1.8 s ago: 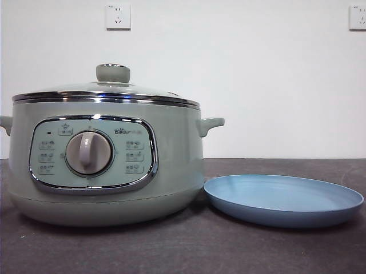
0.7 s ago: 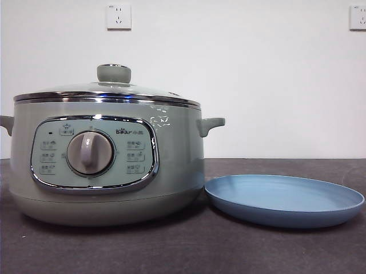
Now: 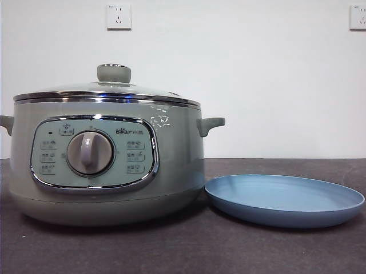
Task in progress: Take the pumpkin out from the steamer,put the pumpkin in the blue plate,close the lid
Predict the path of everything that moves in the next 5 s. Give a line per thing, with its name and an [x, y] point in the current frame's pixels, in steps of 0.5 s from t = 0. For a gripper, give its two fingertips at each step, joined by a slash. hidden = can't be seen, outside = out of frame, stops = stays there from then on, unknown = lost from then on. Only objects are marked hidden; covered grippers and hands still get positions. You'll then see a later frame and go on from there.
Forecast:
glass steamer lid with knob: [108, 89] [108, 89] [108, 89] [108, 89] [103, 74] [73, 26] hidden hidden hidden hidden hidden
small orange pumpkin: hidden hidden hidden hidden hidden hidden hidden hidden hidden [212, 49] [316, 45]
left gripper: outside [89, 38]/[122, 15] [95, 74]/[133, 66] [100, 83]/[133, 79] [97, 65]/[125, 62] outside outside outside outside outside outside
right gripper: outside outside outside outside outside [269, 0]/[292, 19] [201, 3]/[237, 37] [108, 67]/[159, 85] [85, 143]/[138, 145] [170, 63]/[221, 60] [284, 52]/[337, 45]

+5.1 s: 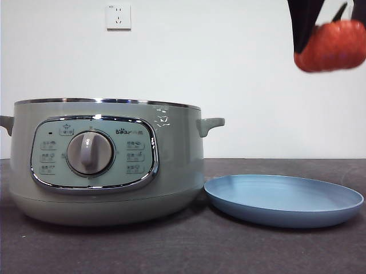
glass steamer lid with knob: hidden hidden hidden [56, 5] [88, 51] [108, 86] [108, 89] stops
small orange pumpkin: [331, 45] [292, 134] [284, 178] [286, 185] stops
left gripper: outside outside outside outside [81, 34]/[111, 32] [103, 81]/[131, 79] [102, 83]/[131, 81] [95, 84]/[137, 80] outside outside outside
right gripper: [298, 53]/[352, 45] [262, 138]/[312, 131] [250, 181]/[306, 175] [250, 127]/[307, 130] [278, 36]/[335, 50] [287, 21]/[344, 37] [288, 21]/[345, 37] [292, 22]/[347, 37] [316, 2]/[345, 10] outside [337, 0]/[362, 5]

